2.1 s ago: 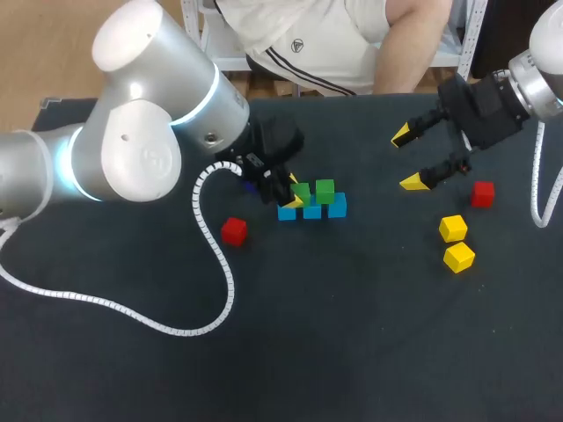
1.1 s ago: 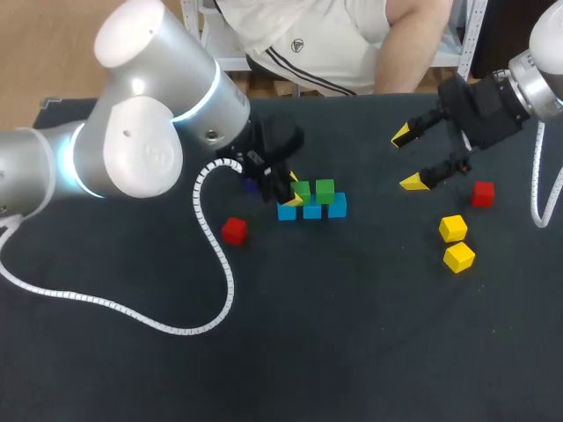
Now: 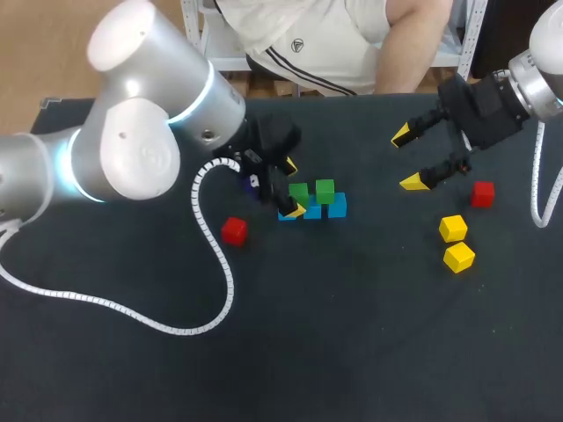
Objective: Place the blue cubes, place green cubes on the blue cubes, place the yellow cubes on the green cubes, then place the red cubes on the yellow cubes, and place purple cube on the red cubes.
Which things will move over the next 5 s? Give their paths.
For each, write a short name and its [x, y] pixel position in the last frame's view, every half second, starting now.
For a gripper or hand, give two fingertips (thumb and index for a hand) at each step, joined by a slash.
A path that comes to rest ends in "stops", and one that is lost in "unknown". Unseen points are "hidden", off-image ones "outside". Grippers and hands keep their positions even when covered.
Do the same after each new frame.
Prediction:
hand on the left: outside outside outside outside outside outside outside outside [240, 61]/[239, 73] [239, 58]/[233, 71] [245, 74]/[239, 88]
hand on the right: outside outside outside outside outside [276, 3]/[284, 15] [266, 2]/[270, 12] [255, 1]/[256, 10] [250, 2]/[248, 9] [252, 3]/[250, 13] [256, 4]/[253, 13]
robot's left gripper: [291, 174]/[299, 211] [292, 168]/[296, 209] [273, 171]/[280, 215] [260, 177]/[265, 220] [245, 178]/[247, 219] [245, 179]/[247, 220] [241, 166]/[240, 208] [224, 152]/[223, 191] [230, 149]/[227, 187] stops
robot's right gripper: [404, 184]/[396, 145] [404, 184]/[396, 145] [404, 184]/[396, 145] [404, 184]/[396, 145] [404, 184]/[396, 145] [404, 184]/[396, 145] [404, 184]/[396, 145] [404, 184]/[396, 145] [404, 184]/[396, 145] [401, 184]/[392, 143] [421, 204]/[405, 161]

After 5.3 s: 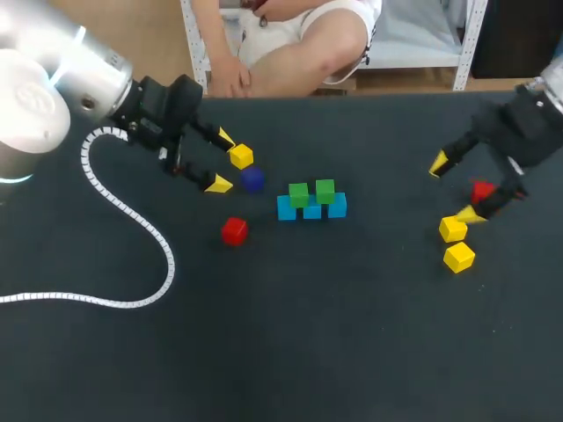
yellow cube: [459, 258] [459, 258] [459, 258] [459, 258] [459, 258] [459, 258] [459, 258] [457, 255] [446, 240] [436, 226] [419, 216]
hand on the left: [249, 84]/[243, 98] [251, 87]/[244, 99] [252, 90]/[245, 101] [252, 93]/[246, 104] [248, 92]/[241, 104] [254, 76]/[247, 92] [266, 65]/[259, 82] [266, 95]/[257, 107] [270, 94]/[262, 106] stops
hand on the right: [258, 4]/[255, 14] [262, 2]/[259, 10] [264, 1]/[262, 7] [265, 1]/[262, 9] [264, 2]/[260, 11] [268, 2]/[264, 9] [277, 1]/[272, 9] [287, 7]/[274, 23] [291, 6]/[278, 22] [296, 5]/[282, 21] [296, 4]/[282, 21]
robot's right gripper: [457, 219]/[436, 176] [520, 270]/[482, 230] [513, 289]/[474, 248] [497, 284]/[461, 243] [483, 279]/[449, 239] [476, 278]/[445, 239] [479, 275]/[454, 240] [471, 269]/[454, 245] [461, 260]/[452, 246] [448, 233]/[442, 218] [416, 214]/[411, 199]

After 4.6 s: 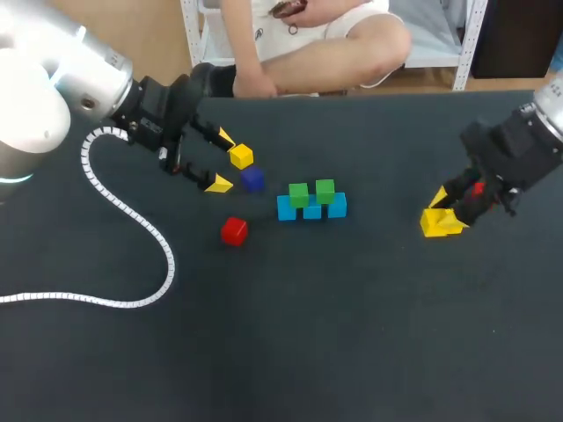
yellow cube: [434, 223] [415, 214] [396, 205] [367, 196] [333, 189] [320, 187] [317, 183] stops
hand on the left: [275, 91]/[267, 105] [271, 92]/[264, 105] [267, 93]/[260, 106] [265, 94]/[258, 106] [268, 93]/[261, 104] [301, 77]/[294, 90] [374, 37]/[366, 58] [327, 59]/[319, 77] [295, 75]/[286, 93] [327, 74]/[317, 90] [318, 70]/[315, 88]
hand on the right: [296, 4]/[282, 21] [296, 4]/[282, 21] [296, 4]/[282, 20] [296, 4]/[282, 20] [297, 4]/[282, 20] [297, 4]/[283, 19] [296, 4]/[281, 19] [291, 2]/[282, 14] [281, 0]/[276, 7] [291, 4]/[284, 15] [290, 5]/[282, 17]
robot's right gripper: [442, 226]/[436, 212] [414, 213]/[409, 199] [414, 213]/[409, 198] [368, 198]/[362, 183] [334, 191]/[330, 178] [327, 191]/[322, 177] [319, 187]/[315, 174] [316, 186]/[314, 174] [318, 184]/[318, 171] [317, 189]/[317, 176] [315, 185]/[314, 172]

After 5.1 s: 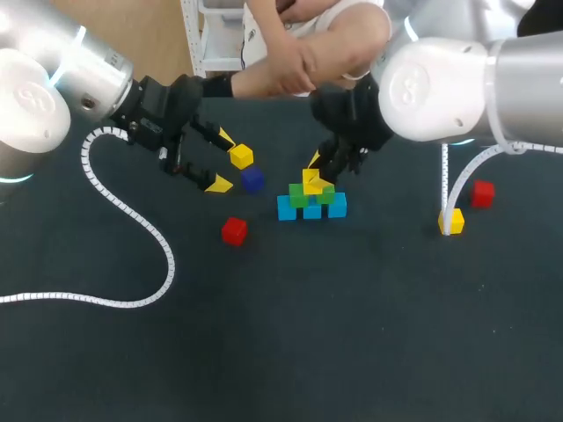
robot's right gripper: [315, 184]/[314, 171] [316, 183]/[316, 171] [314, 183]/[313, 170] [314, 185]/[313, 172] [314, 183]/[314, 170] [313, 183]/[313, 170] [314, 190]/[314, 159] [331, 182]/[328, 145] [386, 185]/[384, 147] [448, 219]/[441, 179] [473, 235]/[462, 194]

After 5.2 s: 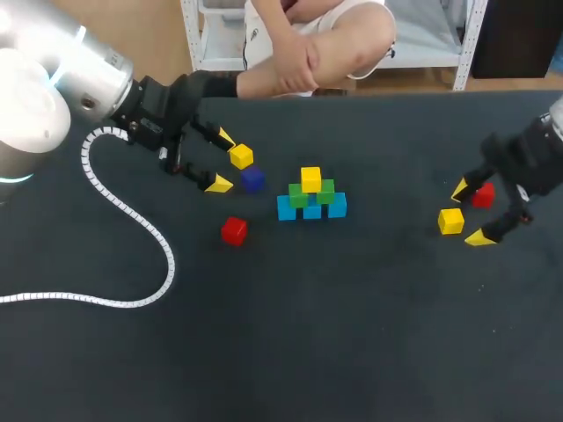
yellow cube: [450, 222] [450, 222] [440, 224] [429, 226] [418, 228] [405, 236] [405, 237] [405, 237] [402, 234] [397, 225] [389, 201]
hand on the right: [293, 4]/[286, 16] [290, 4]/[282, 16] [292, 4]/[284, 16] [293, 4]/[285, 16] [295, 4]/[286, 17] [300, 1]/[293, 10] [324, 0]/[319, 3] [311, 0]/[306, 5] stops
robot's right gripper: [469, 241]/[457, 201] [462, 241]/[447, 203] [453, 233]/[444, 212] [449, 227]/[444, 214] [418, 232]/[414, 218] [404, 241]/[399, 226] [413, 250]/[402, 210] [412, 251]/[403, 218] [409, 244]/[401, 220] [402, 234]/[398, 221] [390, 203]/[387, 189]

